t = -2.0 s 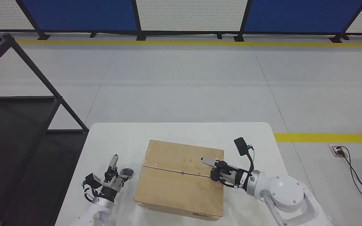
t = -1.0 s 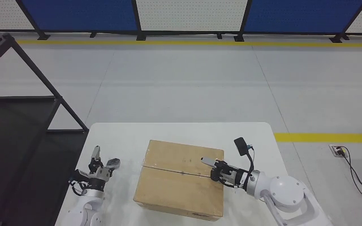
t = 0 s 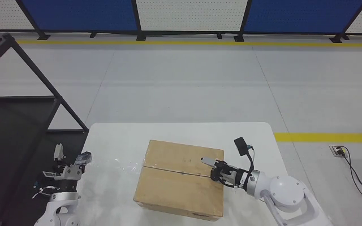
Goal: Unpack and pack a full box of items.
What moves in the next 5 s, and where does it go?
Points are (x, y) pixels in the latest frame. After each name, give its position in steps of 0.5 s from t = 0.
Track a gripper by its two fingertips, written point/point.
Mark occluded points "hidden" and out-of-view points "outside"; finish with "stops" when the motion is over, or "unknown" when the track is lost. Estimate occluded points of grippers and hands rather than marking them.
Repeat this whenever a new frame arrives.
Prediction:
clear tape strip: (112, 163) (114, 159) (117, 157) (124, 156) (134, 156) (138, 156) (143, 156) (150, 158) (156, 159) (162, 160) (166, 160)
robot's left gripper: (87, 154)/(57, 145) (88, 143)/(53, 135) (100, 138)/(65, 129) (113, 134)/(79, 125) (139, 142)/(112, 133) (140, 143)/(113, 134) (151, 141)/(127, 131) (163, 143)/(141, 129) (172, 145)/(152, 131) (182, 150)/(167, 134) (188, 149)/(176, 133)

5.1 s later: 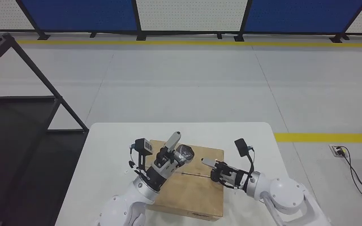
clear tape strip: (166, 160) (169, 161) (171, 162) (174, 163) (178, 165) (180, 166) stops
robot's left gripper: (189, 149)/(177, 133) (192, 150)/(181, 133) (195, 151)/(186, 133) (201, 152)/(193, 135) (207, 150)/(202, 133) (209, 149)/(205, 132) (213, 146)/(209, 129) (214, 142)/(208, 127) (168, 133)/(139, 126) (125, 141)/(90, 131) (117, 149)/(84, 134)
robot's right gripper: (202, 158)/(213, 173) (210, 159)/(219, 174) (212, 163)/(221, 178) (210, 164)/(220, 179) (211, 166)/(221, 180) (211, 165)/(220, 179) (212, 164)/(222, 179) (213, 165)/(222, 179) (212, 163)/(222, 177) (217, 164)/(229, 178) (221, 161)/(233, 177)

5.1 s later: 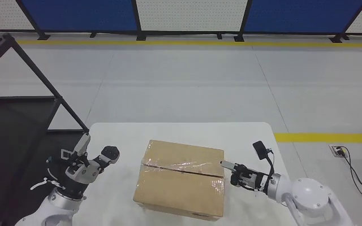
robot's left gripper: (116, 149)/(85, 134) (116, 149)/(84, 133) (113, 151)/(79, 134) (112, 150)/(78, 134) (114, 152)/(83, 135) (128, 157)/(111, 135) (139, 159)/(127, 136) (145, 158)/(135, 134) (149, 160)/(141, 136) stops
robot's right gripper: (221, 161)/(233, 177) (226, 156)/(233, 174) (223, 155)/(228, 166) (224, 163)/(224, 163) (221, 163)/(221, 163) (220, 164)/(220, 164) (219, 164)/(219, 165) (219, 165)/(219, 165) (219, 165)/(219, 166) (218, 165)/(218, 165) (215, 165)/(215, 165)

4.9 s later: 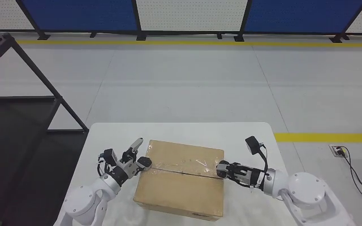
clear tape strip: (182, 168) (180, 168) (179, 168) (176, 169) (172, 169) (170, 169) (167, 170) (163, 171) (159, 171) (155, 170) (152, 169)
robot's right gripper: (216, 165)/(216, 166) (210, 165)/(210, 165) (206, 165)/(206, 165) (198, 166)/(198, 166) (187, 168)/(187, 168) (179, 170)/(179, 170) (177, 170)/(177, 170) (164, 179)/(164, 179) (150, 180)/(150, 180) (144, 176)/(144, 176) (146, 173)/(146, 173)

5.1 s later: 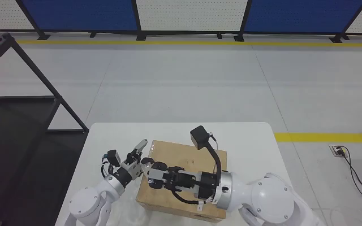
clear tape strip: (152, 169) (150, 168) (152, 166) (155, 168) (157, 169) (158, 162) (163, 161) (171, 163) (177, 164) (183, 167) (186, 169)
robot's left gripper: (152, 163)/(145, 139) (150, 162)/(141, 139) (147, 157)/(133, 135) (142, 153)/(125, 132) (143, 156)/(126, 135) (141, 157)/(123, 136) (142, 156)/(125, 135) (138, 152)/(119, 131) stops
robot's right gripper: (147, 171)/(147, 171) (147, 169)/(147, 169) (151, 164)/(151, 164) (154, 165)/(154, 165) (156, 168)/(156, 168) (157, 157)/(157, 158) (166, 154)/(166, 154) (185, 154)/(185, 155) (201, 156)/(201, 156) (210, 161)/(210, 161) (219, 164)/(219, 164)

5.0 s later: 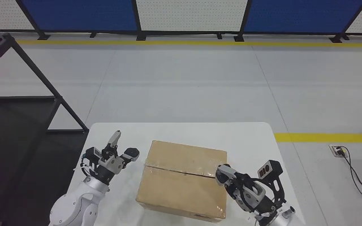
robot's left gripper: (136, 151)/(117, 131) (137, 151)/(118, 131) (139, 151)/(121, 131) (139, 152)/(122, 131) (140, 152)/(123, 131) (147, 161)/(135, 139) (148, 162)/(138, 140) (150, 163)/(140, 141) stops
robot's right gripper: (219, 164)/(219, 164) (225, 166)/(225, 166) (231, 169)/(230, 169) (233, 167)/(233, 168) (234, 170)/(234, 170) (232, 168)/(232, 168) (235, 166)/(235, 167) (237, 170)/(237, 170) (234, 171)/(234, 171) (235, 171)/(235, 171) (232, 172)/(231, 172)

